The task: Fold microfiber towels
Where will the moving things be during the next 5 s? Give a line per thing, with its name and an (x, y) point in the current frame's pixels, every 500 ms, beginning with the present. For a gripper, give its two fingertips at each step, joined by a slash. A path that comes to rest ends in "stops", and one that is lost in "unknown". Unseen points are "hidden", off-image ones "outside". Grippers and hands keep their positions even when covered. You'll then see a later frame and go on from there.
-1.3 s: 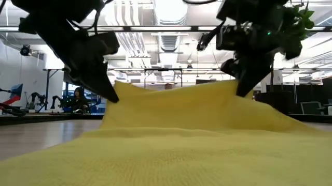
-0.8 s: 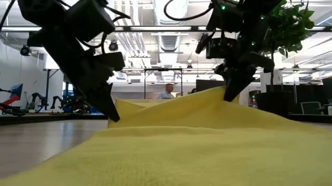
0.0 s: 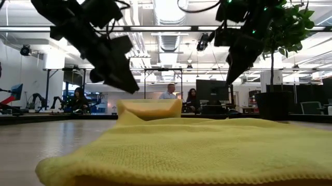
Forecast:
robot's left gripper: (133, 93)/(137, 91) (128, 39)/(123, 30) (159, 45)/(148, 31) (69, 181)/outside (93, 146)/(70, 150) outside (33, 10)/outside (87, 98)/outside outside outside outside
robot's right gripper: (227, 86)/(226, 86) (265, 85)/(263, 89) (301, 92)/(295, 96) (299, 74)/(293, 79) (297, 72)/(293, 76) (295, 69)/(292, 74) (280, 56)/(278, 62) (281, 54)/(279, 60) (295, 47)/(293, 54) (317, 23)/(312, 33) outside

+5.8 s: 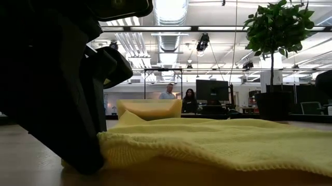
yellow microfiber towel: (205, 142) (205, 133) (195, 96) (213, 106) (218, 119) (217, 119) (215, 120) (219, 122) (220, 123) stops
robot's left gripper: outside (55, 162)/(54, 162) outside (107, 76)/(107, 76) (139, 87)/(139, 87) (140, 98)/(140, 98) (145, 96)/(145, 96) (150, 98)/(151, 98) (151, 90)/(159, 90) (149, 101)/(156, 97) (134, 126)/(142, 124)
robot's right gripper: outside outside outside outside (317, 94)/(317, 94) (282, 101)/(282, 101) (273, 107)/(273, 107) (273, 116)/(273, 116) (269, 108)/(267, 109) (251, 90)/(249, 93) (243, 120)/(243, 120)

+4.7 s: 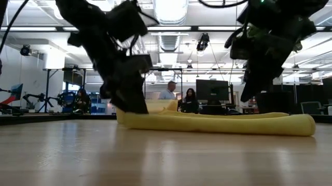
yellow microfiber towel: (220, 123) (220, 125) (226, 126) stops
robot's left gripper: (140, 117)/(146, 115) (129, 129)/(136, 124) (140, 99)/(144, 96) (160, 114)/(160, 114) (153, 119)/(153, 118) (145, 111)/(146, 111) (156, 114)/(156, 114) (149, 129)/(149, 129) (148, 57)/(148, 57) (135, 48)/(134, 43) (129, 95)/(109, 79)
robot's right gripper: (243, 99)/(243, 101) (245, 132)/(245, 132) (235, 96)/(235, 96) (266, 109)/(266, 109) (294, 137)/(294, 137) (289, 121)/(289, 121) (254, 124)/(254, 124) (252, 121)/(252, 121) (264, 59)/(264, 59) (315, 55)/(315, 55) (319, 36)/(313, 41)

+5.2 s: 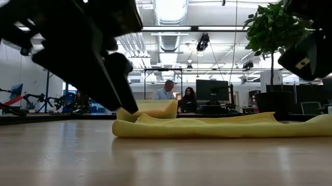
yellow microfiber towel: (227, 128) (227, 128) (227, 128) (204, 131) (181, 135) (165, 137) (151, 140) (145, 141) (153, 141) (229, 133) (244, 132)
robot's left gripper: (135, 109)/(118, 105) (143, 119)/(137, 122) (136, 126)/(129, 131) (98, 115)/(68, 72) (202, 88)/(205, 76) (237, 124)/(242, 128) (184, 130)/(196, 133) (190, 95)/(185, 95) (168, 138)/(155, 146) (210, 120)/(223, 115) (187, 126)/(196, 126)
robot's right gripper: outside/(319, 74) outside/(313, 115) (331, 125)/(305, 123) (321, 85)/(303, 95) (318, 4)/(305, 22) outside/(319, 2) (308, 1)/(300, 17) (297, 2)/(290, 17) outside/(289, 11) stops

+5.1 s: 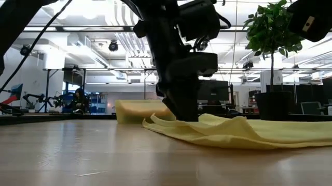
yellow microfiber towel: (244, 132) (231, 135) (228, 135) (225, 135) (222, 135) (218, 135) stops
robot's left gripper: (187, 128)/(194, 128) (175, 130)/(168, 133) (176, 110)/(169, 112) (178, 116)/(191, 113) (173, 128)/(181, 129) (176, 104)/(182, 102) (122, 70)/(91, 67) (118, 114)/(85, 123) (143, 96)/(115, 106) (145, 100)/(82, 112) (138, 135)/(75, 152)
robot's right gripper: outside/(290, 9) outside/(289, 8) outside/(288, 8) outside/(279, 9) outside outside (296, 14)/(287, 30) (308, 12)/(296, 29) (325, 7)/(309, 26) (324, 6)/(309, 26) (326, 4)/(311, 25)

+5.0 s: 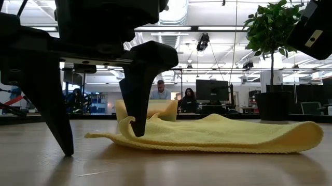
yellow microfiber towel: (215, 135) (215, 135) (212, 136) (211, 137) (206, 136) (211, 101) (213, 87) (213, 79) (210, 92) (206, 110) (206, 98)
robot's left gripper: (138, 135)/(75, 152) (124, 138)/(104, 146) (110, 142)/(109, 143) (105, 144)/(104, 144) (102, 145)/(102, 145) (108, 100)/(108, 100) (88, 114)/(88, 114) (94, 19)/(94, 19) (119, 88)/(119, 88) (136, 91)/(136, 91) (128, 60)/(128, 60)
robot's right gripper: (326, 4)/(311, 25) (325, 5)/(310, 25) outside/(300, 6) outside/(279, 86) (297, 151)/(270, 139) (324, 79)/(323, 79) outside outside (298, 81)/(298, 81) (268, 96)/(268, 96) (274, 59)/(274, 59)

